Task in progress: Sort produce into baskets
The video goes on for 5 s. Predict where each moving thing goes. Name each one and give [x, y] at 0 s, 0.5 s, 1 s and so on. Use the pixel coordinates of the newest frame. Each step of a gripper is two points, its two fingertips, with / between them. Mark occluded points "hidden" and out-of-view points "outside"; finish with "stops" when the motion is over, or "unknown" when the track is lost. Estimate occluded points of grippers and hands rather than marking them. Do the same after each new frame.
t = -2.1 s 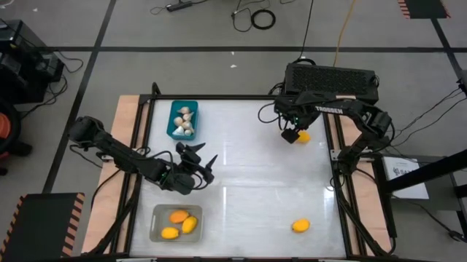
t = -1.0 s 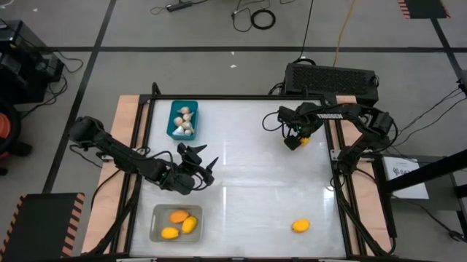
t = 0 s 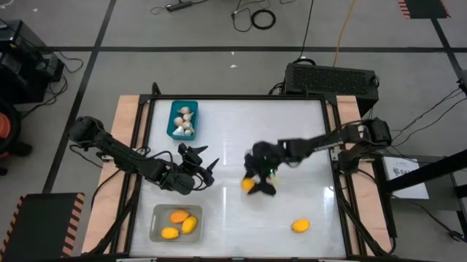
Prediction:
yellow mango: [249, 185] [221, 204] [194, 223] [187, 225] [192, 232] stops
robot's left gripper: [209, 146]/[219, 159] [206, 154]/[216, 167] [178, 149]/[190, 156] [178, 149]/[190, 156] [178, 148]/[190, 155] [178, 147]/[190, 154] [192, 148]/[202, 160] [200, 143]/[210, 153] [201, 141]/[211, 151] [201, 149]/[210, 160] [201, 149]/[209, 161]
robot's right gripper: [248, 191]/[244, 181] [224, 227]/[213, 216] [192, 237]/[183, 225] [186, 235]/[178, 222] [194, 233]/[182, 214] [261, 220]/[259, 201] [305, 232]/[306, 210] [304, 240]/[301, 218] [304, 237]/[302, 216] [302, 229]/[301, 215] [266, 234]/[266, 227]

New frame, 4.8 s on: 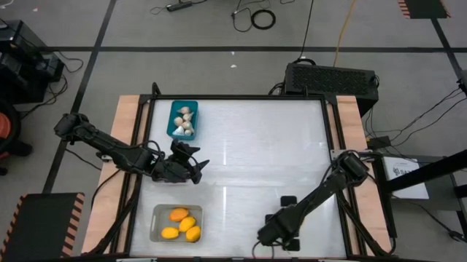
yellow mango: hidden [203, 244] [191, 230] [194, 219] [196, 215] stops
robot's left gripper: [201, 149]/[210, 161] [200, 150]/[208, 162] [201, 153]/[209, 166] [201, 154]/[209, 166] [200, 148]/[207, 161] [188, 141]/[196, 153] [195, 138]/[200, 154] [193, 131]/[198, 147] [193, 136]/[199, 150] stops
robot's right gripper: [294, 227]/[294, 220] [219, 244]/[216, 236] [188, 228]/[186, 220] [189, 223]/[187, 209] [221, 210]/[218, 196] [248, 185]/[246, 175] [264, 159]/[266, 150] [284, 148]/[285, 144] [290, 145]/[290, 143] stops

